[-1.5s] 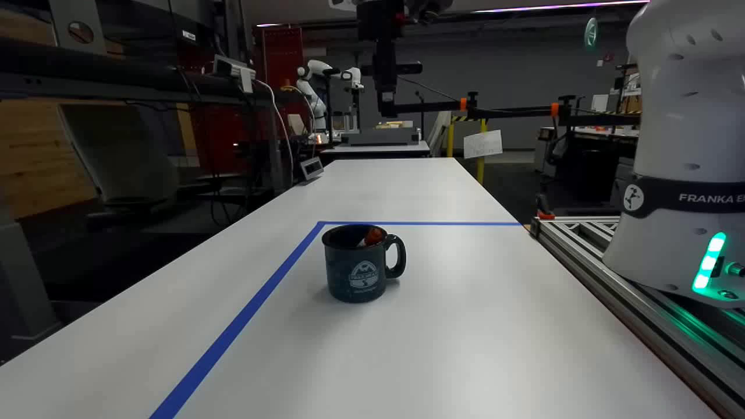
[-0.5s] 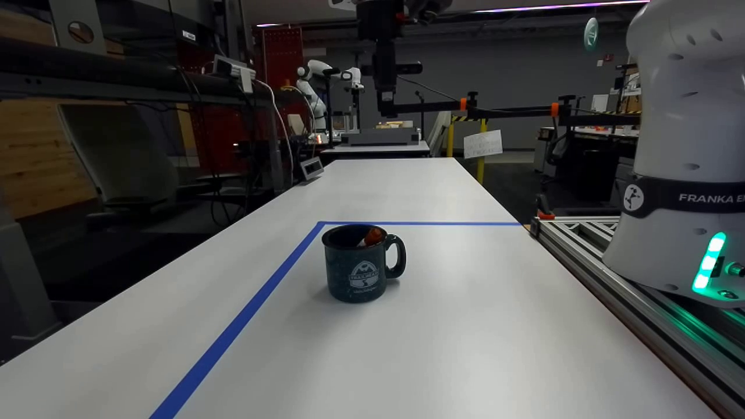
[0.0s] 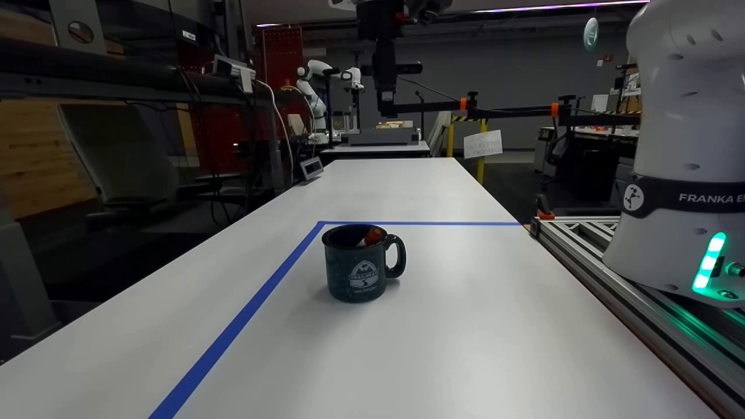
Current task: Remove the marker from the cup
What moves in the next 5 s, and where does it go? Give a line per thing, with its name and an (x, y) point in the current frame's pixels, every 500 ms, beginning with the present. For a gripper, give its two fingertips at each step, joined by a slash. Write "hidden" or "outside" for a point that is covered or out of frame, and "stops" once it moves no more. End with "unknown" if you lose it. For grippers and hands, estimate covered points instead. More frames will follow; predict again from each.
gripper: (383, 111)/(388, 117) (395, 110)/(404, 118) (434, 87)/(456, 95) (434, 86)/(456, 94) (434, 86)/(456, 94) (434, 86)/(456, 94) (427, 106)/(438, 112) (416, 132)/(412, 132) (409, 139)/(394, 136) (388, 152)/(359, 148) (367, 175)/(329, 175)

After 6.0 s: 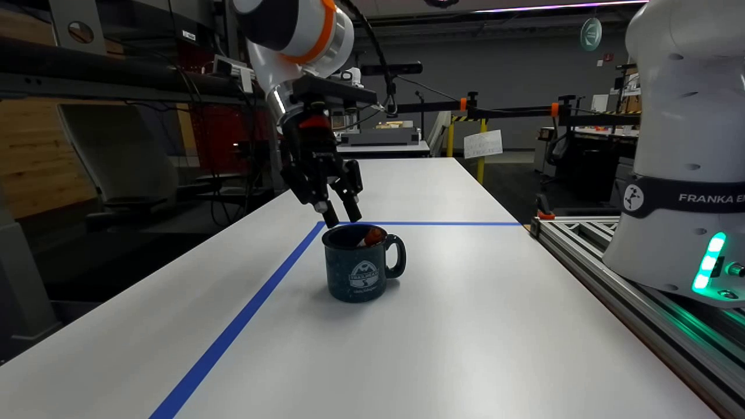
red-capped marker: (357, 250) (357, 250) (357, 250) (357, 247) (359, 222) (359, 179) (349, 198) (346, 216) hidden hidden hidden
gripper: (358, 220)/(337, 225) (363, 230)/(346, 236) (371, 236)/(354, 243) (370, 245)/(362, 249) (374, 213)/(367, 216) (372, 170)/(367, 172) (354, 192)/(348, 194) (360, 234)/(354, 236) (366, 243)/(353, 249) (377, 191)/(352, 201) (377, 151)/(365, 166)

